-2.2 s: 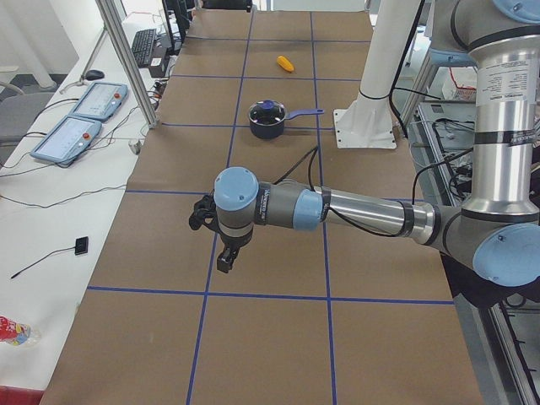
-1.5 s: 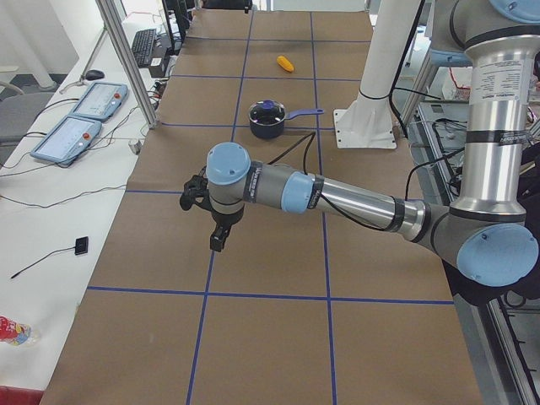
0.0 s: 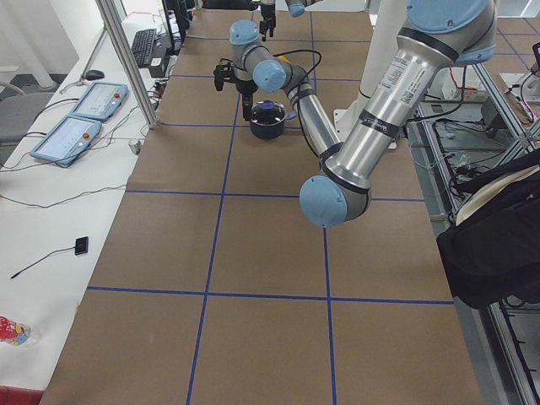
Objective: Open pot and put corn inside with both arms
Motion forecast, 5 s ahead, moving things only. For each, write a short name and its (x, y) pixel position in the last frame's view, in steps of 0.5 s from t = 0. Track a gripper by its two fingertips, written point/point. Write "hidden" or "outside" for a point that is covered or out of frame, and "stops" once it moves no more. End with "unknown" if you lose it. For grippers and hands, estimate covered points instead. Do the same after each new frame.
robot's left gripper: (248, 121)/(249, 102) (256, 109)/(256, 92) (256, 106)/(256, 90) (257, 106)/(256, 90) (257, 106)/(256, 90) (257, 105)/(256, 90) (258, 106)/(257, 91) (259, 107)/(258, 92) (262, 106)/(261, 92) (263, 109)/(262, 96) (265, 113)/(264, 100)
robot's right gripper: (266, 42)/(273, 38) (274, 54)/(281, 48) (283, 61)/(289, 53) (288, 65)/(294, 57) (288, 66)/(294, 58) (287, 68)/(293, 60) (286, 69)/(291, 62) (285, 65)/(288, 62) (278, 58)/(281, 55) (270, 53)/(273, 51) (266, 51)/(270, 49)

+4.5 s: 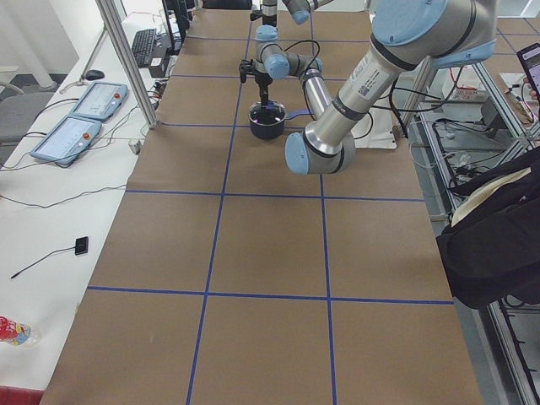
glass lid with blue knob: (267, 111) (267, 111) (267, 111) (266, 112) (264, 115) (262, 119) (253, 148) (248, 179) (244, 211) (251, 222) (252, 227)
yellow corn cob: hidden hidden (264, 46) (261, 47) (254, 48) (248, 50) (250, 61) (260, 77) (273, 96) (274, 106) (274, 107)
robot's left gripper: (263, 110)/(262, 96) (265, 113)/(264, 100) (266, 113)/(265, 101) (268, 113)/(267, 103) (268, 109)/(268, 99) (262, 119)/(263, 109) (252, 146)/(257, 135) (242, 181)/(249, 170) (240, 212)/(248, 200) (246, 223)/(254, 210) (248, 228)/(256, 215)
robot's right gripper: (270, 53)/(273, 50) (266, 51)/(270, 49) (265, 51)/(269, 49) (265, 51)/(269, 49) (262, 52)/(265, 50) (250, 54)/(254, 52) (248, 62)/(253, 60) (259, 84)/(264, 82) (272, 101)/(276, 98) (274, 111)/(278, 108) (274, 112)/(278, 109)

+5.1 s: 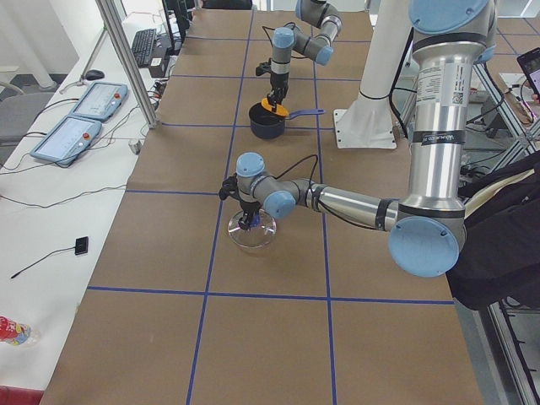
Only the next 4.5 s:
yellow corn cob: (274, 107) (272, 111) (270, 115) (268, 119) (266, 121) stops
robot's left gripper: (248, 229)/(255, 216) (245, 229)/(256, 212) (246, 228)/(257, 210) (242, 232)/(255, 213) (228, 251)/(244, 230) (219, 268)/(238, 246) (217, 277)/(236, 254) stops
robot's right gripper: (274, 112)/(278, 109) (274, 112)/(278, 109) (271, 112)/(276, 109) (251, 97)/(261, 90) (235, 59)/(244, 53) (240, 39)/(243, 31) (248, 16)/(249, 9) (257, 7)/(258, 0) stops

